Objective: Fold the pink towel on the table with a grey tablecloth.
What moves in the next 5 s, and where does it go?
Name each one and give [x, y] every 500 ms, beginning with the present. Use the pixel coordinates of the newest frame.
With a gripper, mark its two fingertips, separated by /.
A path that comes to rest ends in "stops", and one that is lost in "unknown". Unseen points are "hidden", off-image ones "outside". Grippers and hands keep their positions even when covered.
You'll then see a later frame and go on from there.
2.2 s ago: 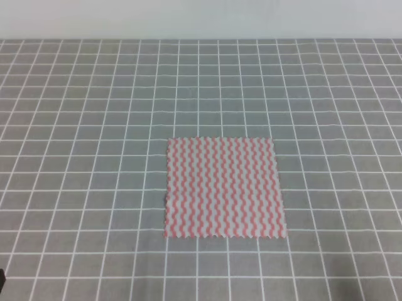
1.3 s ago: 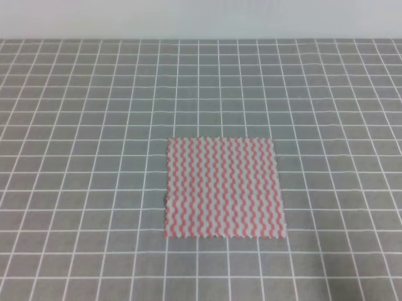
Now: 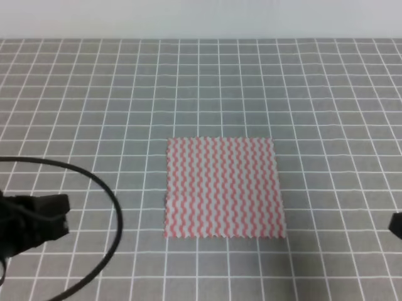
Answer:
left gripper: [68, 200]/[68, 207] [110, 193]/[110, 199] [120, 193]/[120, 199] [122, 195]/[122, 201] [123, 196]/[123, 202] [124, 196]/[124, 202] [124, 196]/[124, 202] [124, 196]/[124, 202] [124, 196]/[124, 202] [124, 196]/[124, 202] [132, 197]/[135, 206]
right gripper: [390, 224]/[391, 230] [298, 222]/[300, 230] [276, 222]/[278, 229] [272, 221]/[275, 228] [272, 223]/[276, 230] [271, 226]/[275, 233] [271, 226]/[276, 233] [273, 226]/[277, 233] [280, 228]/[281, 233] [271, 211]/[273, 216] [261, 186]/[263, 190]

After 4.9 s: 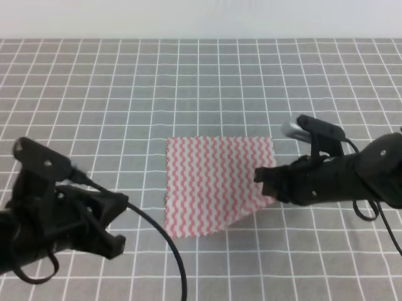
left gripper: [127, 198]/[127, 204] [153, 194]/[166, 210] [169, 201]/[183, 231] [174, 209]/[184, 240] [167, 212]/[177, 240] [168, 211]/[177, 236] [171, 208]/[178, 230] [169, 204]/[178, 231] [171, 206]/[179, 235] [173, 209]/[180, 231] [174, 214]/[177, 221]
right gripper: [263, 190]/[264, 194] [253, 170]/[255, 174] [255, 168]/[257, 172] stops

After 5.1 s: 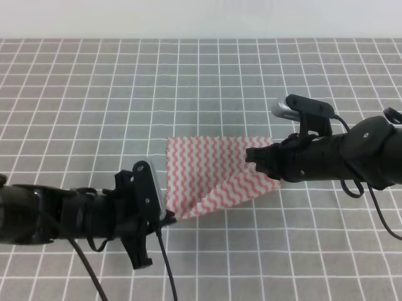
pink zigzag towel: [218, 175] [221, 169] [222, 165] [222, 165] [222, 163] [222, 162] stops
left gripper: [174, 214]/[176, 219] [174, 182]/[175, 186] [177, 164]/[177, 167] [180, 164]/[180, 167] [179, 160]/[179, 163] [179, 160]/[179, 163] [177, 159]/[177, 163] [177, 147]/[177, 150] [177, 140]/[177, 143] [178, 145]/[178, 149] [180, 130]/[180, 134]
right gripper: [256, 167]/[258, 171] [259, 163]/[261, 168] [265, 159]/[266, 163] [268, 158]/[270, 162] [270, 151]/[272, 155] [267, 146]/[269, 150] [263, 146]/[265, 150] [260, 141]/[262, 144] [258, 138]/[260, 141] [257, 142]/[259, 145] [257, 142]/[259, 145]

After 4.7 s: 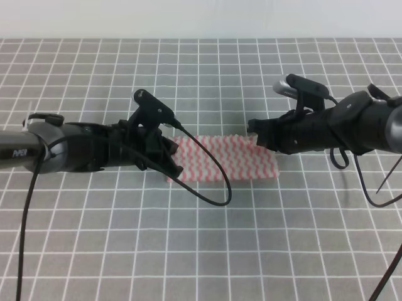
left gripper: [178, 145]/[178, 149] [182, 120]/[181, 124] [185, 116]/[185, 120] [189, 141]/[188, 145] [189, 146]/[187, 150] [188, 145]/[187, 150] [188, 145]/[187, 150] [190, 124]/[189, 128] [191, 134]/[190, 138] [191, 164]/[190, 169] [193, 169]/[191, 173]
right gripper: [257, 142]/[259, 145] [257, 142]/[258, 145] [256, 141]/[258, 145] [256, 138]/[259, 142] [256, 120]/[258, 124] [249, 128]/[252, 132] [254, 136]/[257, 139] [259, 127]/[261, 130] [255, 132]/[257, 136] [247, 151]/[249, 154] [245, 161]/[247, 165]

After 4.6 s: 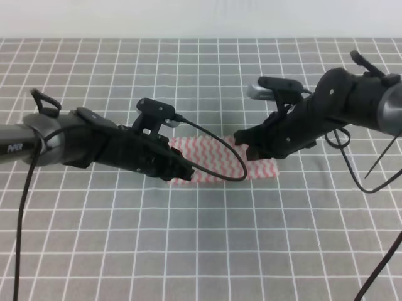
left gripper: [191, 164]/[190, 169] [193, 170]/[192, 174] [195, 176]/[194, 180] [200, 165]/[198, 169] [195, 171]/[193, 175] [188, 168]/[186, 172] [184, 172]/[182, 176] [186, 141]/[184, 145] [184, 153]/[183, 157] stops
right gripper: [247, 156]/[249, 159] [244, 163]/[246, 166] [241, 170]/[243, 173] [239, 172]/[242, 176] [233, 159]/[235, 163] [231, 157]/[234, 160] [232, 157]/[234, 161] [242, 147]/[245, 150] [266, 146]/[274, 147] [257, 150]/[276, 152] [257, 150]/[276, 152]

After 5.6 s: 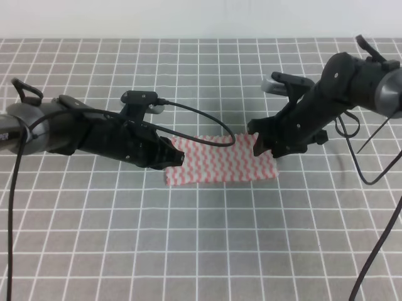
pink zigzag towel: [222, 159] [222, 159] [222, 159] [222, 159] [222, 157] [217, 155] [207, 157] [203, 157] [203, 158] [200, 159] [197, 160]
left gripper: [184, 154]/[183, 159] [184, 154]/[183, 159] [184, 154]/[183, 159] [184, 154]/[183, 159] [184, 155]/[183, 159] [184, 155]/[183, 160] [185, 155]/[184, 160] [188, 150]/[187, 155] [183, 154]/[182, 159] [178, 164]/[176, 168] [176, 169]/[174, 173]
right gripper: [254, 154]/[274, 157] [255, 153]/[274, 156] [257, 154]/[274, 156] [260, 155]/[269, 156] [258, 149]/[262, 148] [243, 138]/[247, 139] [221, 134]/[224, 136] [212, 136]/[215, 138] [211, 140]/[214, 141] [203, 140]/[206, 143] [193, 141]/[197, 144]

